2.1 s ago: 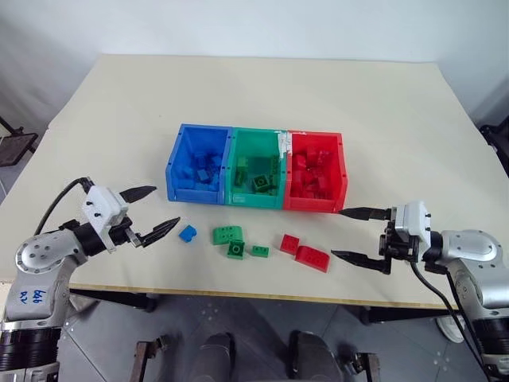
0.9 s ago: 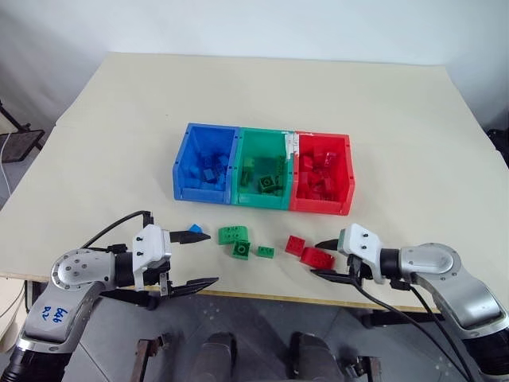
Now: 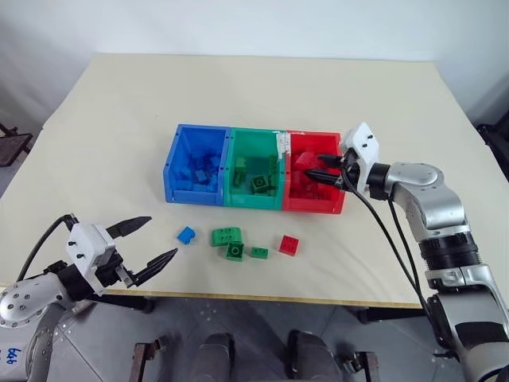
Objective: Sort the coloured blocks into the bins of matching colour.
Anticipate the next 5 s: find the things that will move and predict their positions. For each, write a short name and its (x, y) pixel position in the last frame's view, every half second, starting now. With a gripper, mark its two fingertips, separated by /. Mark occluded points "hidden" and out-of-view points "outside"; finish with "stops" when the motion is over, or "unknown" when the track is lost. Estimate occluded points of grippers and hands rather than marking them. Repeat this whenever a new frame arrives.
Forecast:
large red block: (309, 162) (319, 164) stops
small red block: (289, 245) (291, 246) (287, 245) (288, 233) (289, 218) (308, 191) (317, 192) stops
small green block: (259, 253) (261, 253) (258, 253) (258, 253) (259, 254) (260, 254) (261, 254) (261, 254) (263, 245) (265, 199) (258, 166)
left gripper: (152, 217)/(177, 249) (165, 209)/(190, 243) (218, 226)/(231, 265) (204, 228)/(219, 266) (188, 232)/(205, 268) (164, 227)/(184, 260) (179, 224)/(195, 257) (256, 224)/(260, 259) (267, 232)/(270, 251) (268, 192)/(274, 202) (235, 155)/(249, 170)
right gripper: (317, 157)/(304, 172) (321, 154)/(308, 185) (355, 235)/(354, 272) (322, 221)/(316, 249) (293, 210)/(282, 227) (315, 179)/(306, 208) (331, 192)/(325, 231) (351, 231)/(344, 272) (348, 230)/(339, 271) (353, 218)/(337, 256) (361, 192)/(340, 229)

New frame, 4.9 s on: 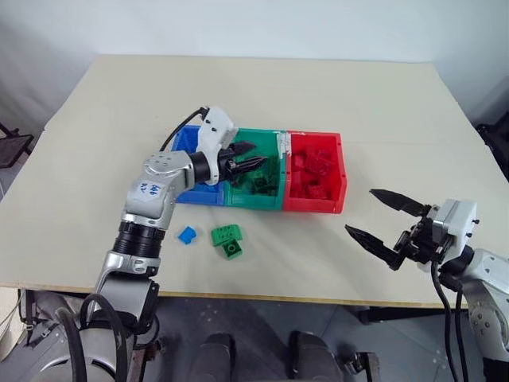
small green block: (258, 163) (258, 179) (259, 179) (256, 179) (257, 180) (259, 180) (262, 181) (262, 186) stops
square green block: (232, 249) (233, 249) (234, 249) (231, 249) (232, 248) (236, 244) (249, 168) (250, 176) stops
large green block: (226, 234) (227, 234) (229, 234) (227, 235) (230, 235) (232, 235) (242, 248) (237, 248) stops
left gripper: (256, 146)/(268, 158) (152, 192)/(173, 221) (162, 219)/(181, 254) (227, 231)/(243, 260) (230, 234)/(243, 252) (240, 233)/(246, 251) (244, 157)/(255, 176) (203, 171)/(222, 203) (159, 207)/(180, 238) (232, 223)/(245, 256) (240, 236)/(248, 255)
right gripper: (370, 190)/(345, 226) (328, 200)/(319, 242) (323, 211)/(320, 253) (345, 237)/(342, 279) (343, 240)/(339, 283) (342, 232)/(336, 275) (382, 195)/(355, 226) (366, 201)/(345, 235) (335, 218)/(328, 257) (343, 219)/(334, 256) (353, 230)/(340, 269)

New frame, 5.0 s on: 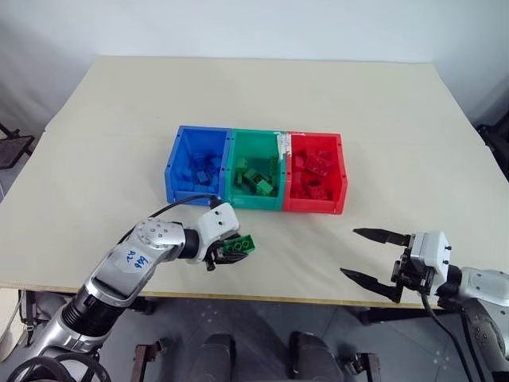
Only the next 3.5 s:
large green block: (238, 246) (243, 172) (248, 169) (253, 168) (257, 168) (254, 168) stops
small blue block: hidden (189, 235) (185, 237) (185, 237) (188, 235) (186, 235) (190, 212) (192, 159)
left gripper: (240, 236)/(248, 255) (241, 163)/(253, 181) (188, 177)/(207, 203) (129, 209)/(154, 239) (154, 229)/(178, 253) (180, 231)/(197, 243) (185, 210)/(197, 218) (183, 159)/(198, 168)
right gripper: (353, 230)/(340, 269) (375, 207)/(348, 236) (345, 207)/(327, 243) (316, 214)/(311, 256) (308, 223)/(309, 265) (309, 226)/(308, 267) (319, 211)/(308, 249) (343, 182)/(318, 213)

